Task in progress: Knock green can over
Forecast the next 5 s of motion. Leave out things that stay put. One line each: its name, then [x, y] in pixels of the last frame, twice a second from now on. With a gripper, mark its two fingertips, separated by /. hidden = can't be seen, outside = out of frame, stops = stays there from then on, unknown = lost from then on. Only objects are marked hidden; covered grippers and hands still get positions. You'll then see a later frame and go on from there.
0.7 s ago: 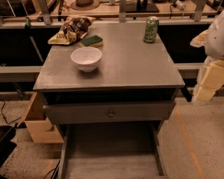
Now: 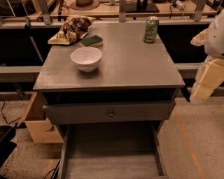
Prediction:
robot gripper: [194, 101]/[193, 92] [185, 91]/[186, 83] [175, 79]/[178, 72] [168, 68]/[172, 62] [166, 64]/[171, 57] [163, 56]/[168, 51] [159, 47]/[165, 42] [156, 37]/[162, 33] [150, 31]/[156, 27] [143, 28]/[150, 23] [139, 29]/[146, 24]

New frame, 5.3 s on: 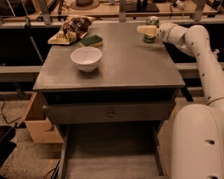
green soda can: [151, 30] [149, 30] [147, 30] [148, 28] [153, 24] [156, 31] [153, 41] [148, 48] [144, 53] stops
robot gripper: [138, 29]/[145, 24] [140, 28]/[146, 24] [140, 27]/[145, 24] [141, 26]/[145, 23] [145, 24]/[149, 20] [147, 32]/[150, 27] [144, 44]/[147, 37] [140, 54]/[142, 46] [135, 60]/[138, 52] stops

